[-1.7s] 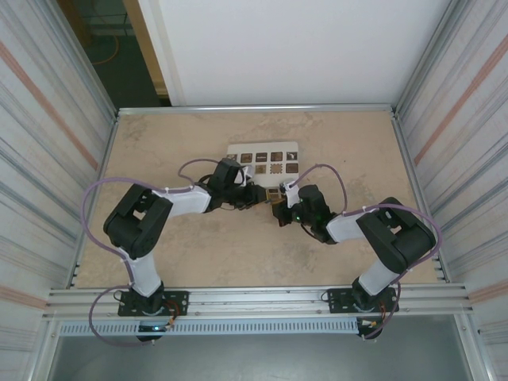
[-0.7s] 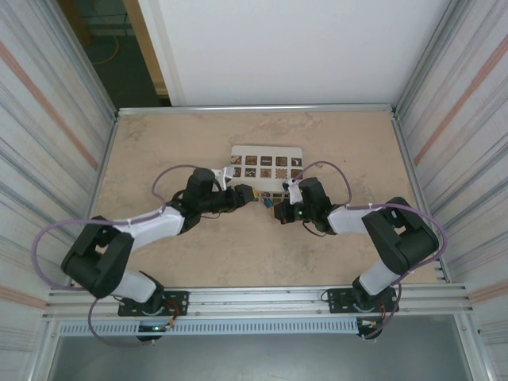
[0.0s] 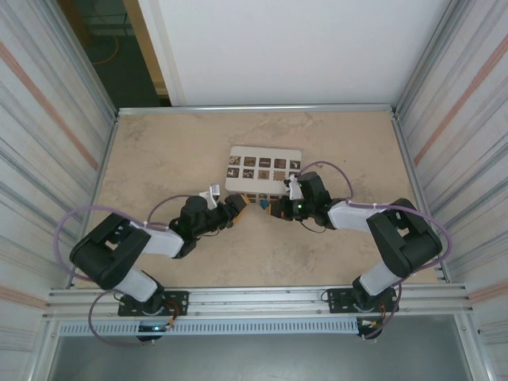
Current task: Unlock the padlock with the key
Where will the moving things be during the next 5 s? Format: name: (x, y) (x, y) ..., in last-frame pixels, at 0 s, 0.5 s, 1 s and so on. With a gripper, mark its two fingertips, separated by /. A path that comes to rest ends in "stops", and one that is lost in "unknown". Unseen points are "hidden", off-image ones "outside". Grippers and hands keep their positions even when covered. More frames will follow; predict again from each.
small silver key: (268, 209) (266, 208) (264, 208) (263, 207) (263, 207) (262, 207) (260, 210) (258, 212) hidden hidden hidden
robot's left gripper: (244, 210)/(249, 202) (249, 210)/(252, 202) (255, 208)/(257, 201) (258, 205)/(260, 200) (260, 203)/(261, 201) (261, 203)/(261, 202) (258, 206)/(258, 204) stops
robot's right gripper: (268, 210)/(268, 210) (264, 209)/(265, 209) (263, 209)/(263, 209) (262, 208)/(262, 208) (261, 207)/(262, 207) (263, 208)/(265, 209) (267, 202)/(276, 202) (265, 221)/(275, 205) (266, 221)/(270, 206) (263, 217)/(265, 209) (259, 213)/(260, 207)

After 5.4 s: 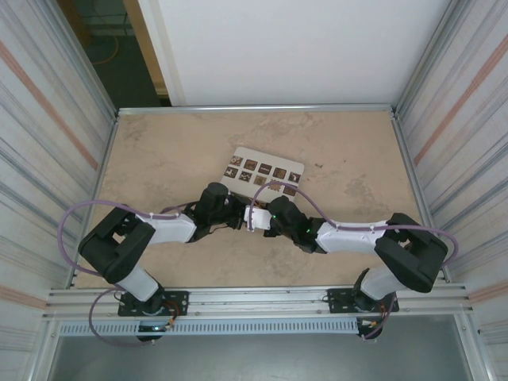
white tin box with brown square pictures: (261, 178) (261, 178) (260, 177) (260, 176) (269, 176) (277, 176) (278, 177) (278, 176) (278, 176) (276, 174) (272, 171)
small silver key: hidden hidden hidden hidden (283, 205) (286, 207) (284, 211) (280, 213) (278, 215) (277, 213) (276, 209)
robot's left gripper: (257, 209)/(257, 207) (256, 209)/(257, 207) (256, 208)/(256, 206) (255, 207)/(256, 205) (247, 202)/(253, 193) (231, 181)/(242, 177) (223, 177)/(239, 174) (229, 176)/(244, 173) (239, 174)/(251, 172) (240, 180)/(250, 178) (241, 191)/(251, 188)
robot's right gripper: (259, 212)/(259, 209) (258, 210)/(258, 209) (258, 209)/(258, 209) (258, 208)/(258, 208) (273, 209)/(273, 208) (289, 208)/(289, 208) (289, 212)/(289, 212) (290, 212)/(298, 215) (290, 206)/(303, 210) (292, 192)/(304, 196) (294, 181)/(306, 185)

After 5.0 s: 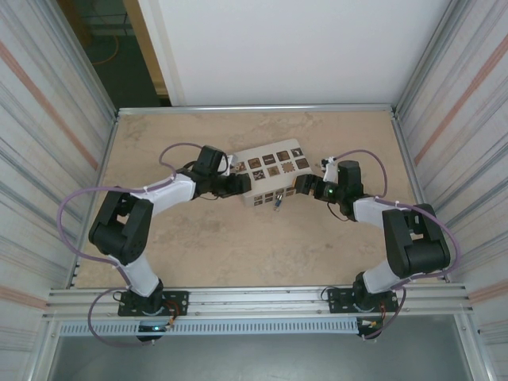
robot's left gripper: (241, 191)/(251, 188) (232, 186)/(245, 183) (219, 169)/(234, 168) (248, 162)/(258, 161) (256, 167)/(264, 166) stops
robot's right gripper: (294, 181)/(306, 185) (301, 185)/(316, 189) (308, 188)/(326, 194) (309, 195)/(325, 203) (305, 198)/(322, 205) (301, 199)/(318, 206) (291, 199)/(304, 203) (282, 198)/(293, 199) (275, 193)/(284, 193) (272, 195)/(279, 194) (273, 194)/(278, 193)

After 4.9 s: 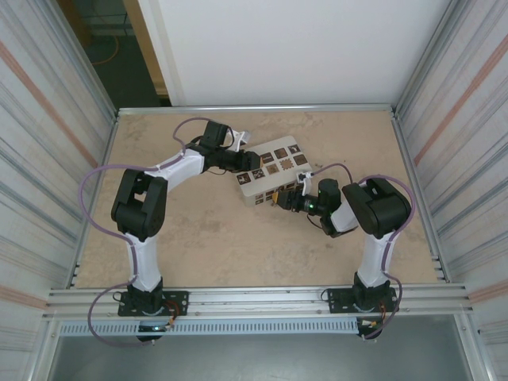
small blue padlock: (275, 202) (276, 202) (278, 201) (279, 201) (279, 199) (279, 197) (281, 194) (286, 186) (292, 181) (302, 189) (307, 204)
small silver key: (273, 206) (275, 206) (275, 206) (275, 205) (275, 204) (274, 201) (275, 197) (281, 189) (288, 186) (298, 194) (305, 210)
robot's left gripper: (255, 168)/(263, 167) (255, 168)/(263, 167) (255, 168)/(263, 167) (255, 170)/(263, 169) (255, 170)/(263, 170) (254, 170)/(262, 170) (254, 171)/(261, 171) (253, 171)/(261, 171) (253, 173)/(262, 172) (248, 174)/(258, 173) (226, 178)/(238, 179)
robot's right gripper: (273, 194)/(278, 193) (275, 195)/(280, 194) (279, 195)/(280, 195) (281, 195)/(282, 195) (282, 193)/(282, 193) (282, 190)/(282, 191) (284, 187)/(284, 187) (288, 179)/(289, 179) (297, 175)/(297, 175) (306, 182)/(306, 182) (313, 199)/(313, 199)

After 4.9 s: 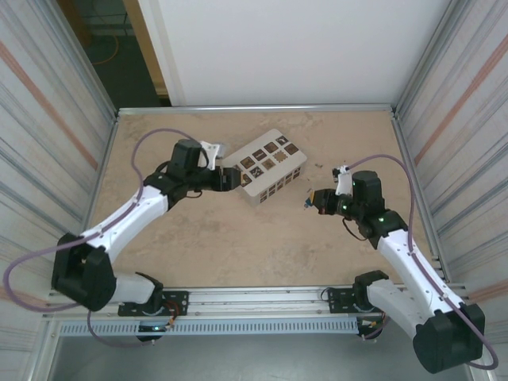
small blue padlock: (308, 201) (305, 214) (302, 228) (298, 240) (293, 244) (290, 247) (290, 249) stops
small silver key: (306, 207) (303, 221) (300, 236) (297, 248) (291, 251) (288, 254) (289, 257) stops
robot's left gripper: (231, 177)/(243, 178) (200, 177)/(218, 180) (172, 185)/(198, 187) (166, 190)/(194, 191) stops
robot's right gripper: (312, 195)/(312, 195) (316, 216)/(317, 216) (307, 225)/(308, 225) (296, 233)/(296, 233) (290, 237)/(290, 237) (288, 240)/(288, 240) (288, 243)/(289, 243) (289, 245)/(289, 245) (288, 245)/(292, 246) (288, 244)/(295, 244) (291, 230)/(306, 230)

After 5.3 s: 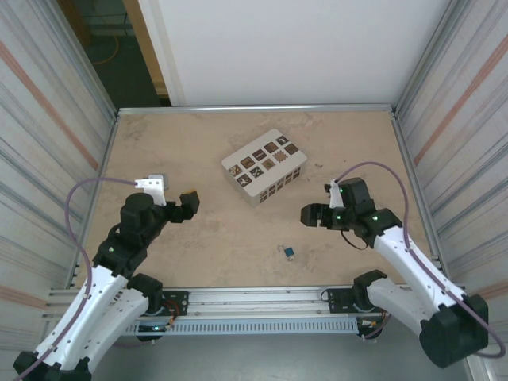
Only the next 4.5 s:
robot's left gripper: (166, 191)/(195, 192) (158, 188)/(187, 185) (148, 188)/(178, 182) (148, 187)/(177, 180) (149, 185)/(178, 177) (146, 185)/(176, 177) (142, 185)/(172, 176) (140, 192)/(170, 187) (145, 195)/(174, 193) (153, 184)/(182, 184)
robot's right gripper: (302, 215)/(321, 216) (328, 197)/(355, 199) (356, 196)/(385, 202) (355, 195)/(381, 204) (352, 187)/(378, 193) (341, 183)/(366, 186) (340, 170)/(365, 172) stops

